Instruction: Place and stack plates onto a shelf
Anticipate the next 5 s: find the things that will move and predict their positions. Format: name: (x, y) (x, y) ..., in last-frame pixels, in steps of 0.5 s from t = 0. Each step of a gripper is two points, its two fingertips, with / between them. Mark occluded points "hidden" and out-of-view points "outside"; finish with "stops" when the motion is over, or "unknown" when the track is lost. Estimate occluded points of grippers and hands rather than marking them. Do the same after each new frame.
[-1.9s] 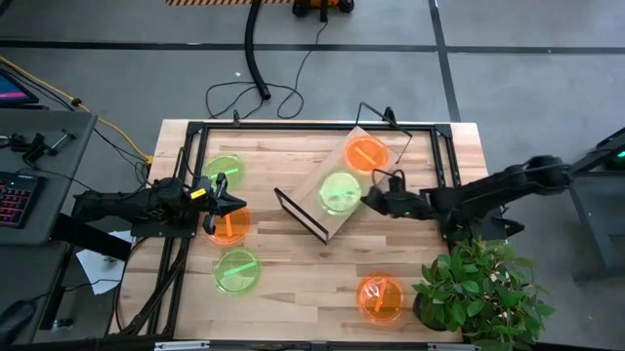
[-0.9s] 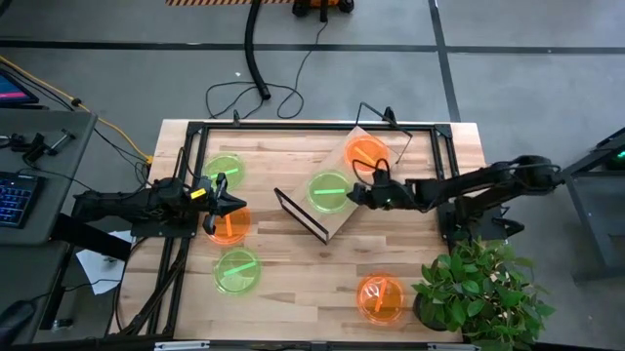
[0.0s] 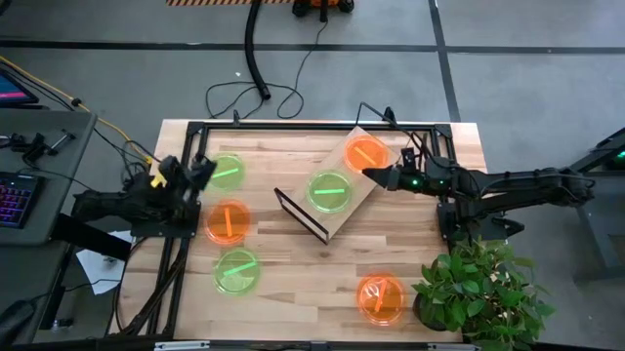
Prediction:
orange translucent plate: (228, 222) (228, 222) (228, 222) (228, 222) (228, 222) (232, 218) (236, 213) (240, 209) (244, 192) (251, 161) (273, 128)
green translucent plate: (237, 271) (237, 271) (237, 271) (237, 271) (237, 271) (238, 277) (238, 282) (238, 288) stops
robot's left gripper: (217, 162)/(217, 162) (240, 173)/(243, 177) (243, 198)/(242, 205) (245, 198)/(241, 205) (242, 202)/(238, 208) (239, 207)/(238, 207) (234, 199)/(234, 199) (234, 188)/(234, 188) (231, 183)/(231, 183) (221, 167)/(221, 167) (247, 113)/(247, 113)

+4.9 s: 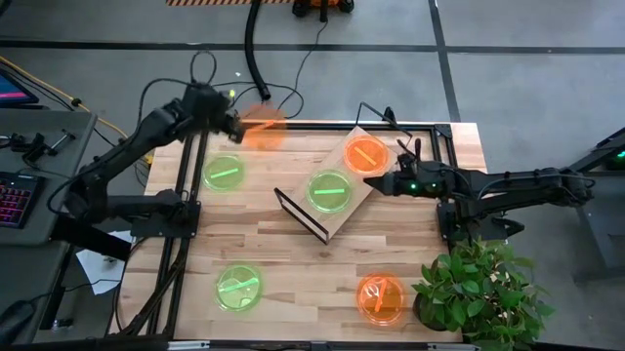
orange translucent plate: (262, 127) (317, 132) (358, 138) (368, 141) (370, 146) (369, 151) (368, 151) (366, 155) stops
robot's left gripper: (238, 120)/(238, 120) (298, 128)/(298, 128) (335, 139)/(335, 139) (351, 141)/(351, 141) (348, 141)/(348, 141) (348, 143)/(348, 143) (348, 143)/(349, 143) (347, 139)/(351, 142) (343, 132)/(346, 136) (308, 142)/(310, 146) (245, 172)/(249, 177)
robot's right gripper: (365, 180)/(370, 180) (376, 157)/(377, 153) stops

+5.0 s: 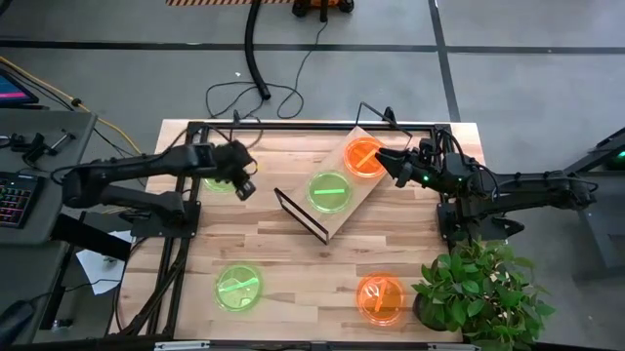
green translucent plate: (224, 173) (224, 173) (224, 173) (224, 170) (225, 167) (233, 154) (292, 127) (325, 156) (344, 158) (338, 159) (333, 175)
robot's left gripper: (245, 172)/(249, 177) (235, 181)/(240, 185) (235, 182)/(240, 186) (233, 183)/(237, 188) (235, 185)/(235, 186) (244, 168)/(244, 168) (283, 150)/(283, 150) (305, 161)/(305, 161) (323, 161)/(323, 161) (317, 164)/(317, 164) (312, 179)/(312, 179)

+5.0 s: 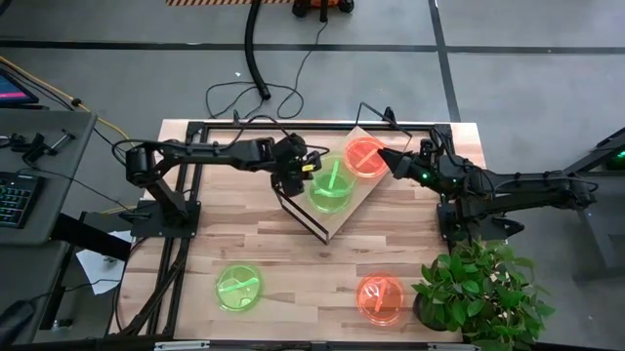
green translucent plate: (329, 191) (324, 197) (325, 198) (325, 199) stops
green translucent plate: (333, 175) (326, 187) (326, 181) (326, 187) (326, 192) (326, 197) (326, 200) stops
robot's left gripper: (312, 179)/(312, 179) (306, 188)/(306, 188) (307, 188)/(307, 188) (308, 193)/(308, 193) (307, 198)/(307, 198) (307, 198)/(306, 199) (310, 198)/(305, 200) (310, 193)/(304, 197) (311, 164)/(308, 172) (292, 148)/(292, 156) (284, 157)/(284, 163)
robot's right gripper: (379, 151)/(384, 150) (379, 152)/(384, 151) (378, 153)/(383, 151) (378, 154)/(383, 153) (378, 154)/(383, 153) (378, 154)/(383, 153) (378, 155)/(383, 154) (378, 155)/(383, 154) (374, 159)/(380, 158) (366, 176)/(370, 173) (367, 215)/(370, 213)

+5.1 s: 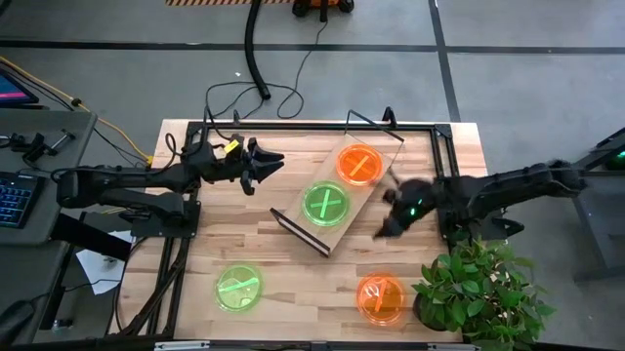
orange translucent plate: (380, 297) (380, 297) (380, 297) (378, 296) (371, 283) (377, 271) (382, 263) (381, 259) stops
robot's right gripper: (372, 235)/(376, 231) (397, 285)/(402, 276) (391, 289)/(396, 281) (391, 282)/(396, 277) (384, 265)/(384, 264) (391, 251)/(391, 251) (401, 243)/(401, 243) stops

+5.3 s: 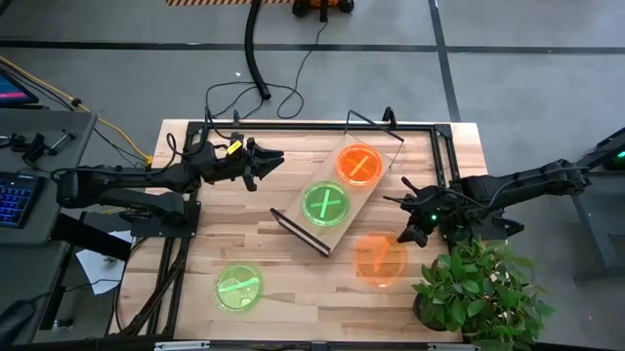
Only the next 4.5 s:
orange translucent plate: (380, 258) (374, 211) (370, 160) (364, 161) (361, 161) stops
robot's right gripper: (399, 240)/(399, 240) (396, 207)/(396, 207) (392, 167)/(392, 167) (384, 167)/(384, 167) (385, 166)/(385, 166) (385, 167)/(385, 167) (387, 165)/(389, 166) (381, 164)/(391, 167) (384, 159)/(392, 160) (373, 191)/(373, 191)

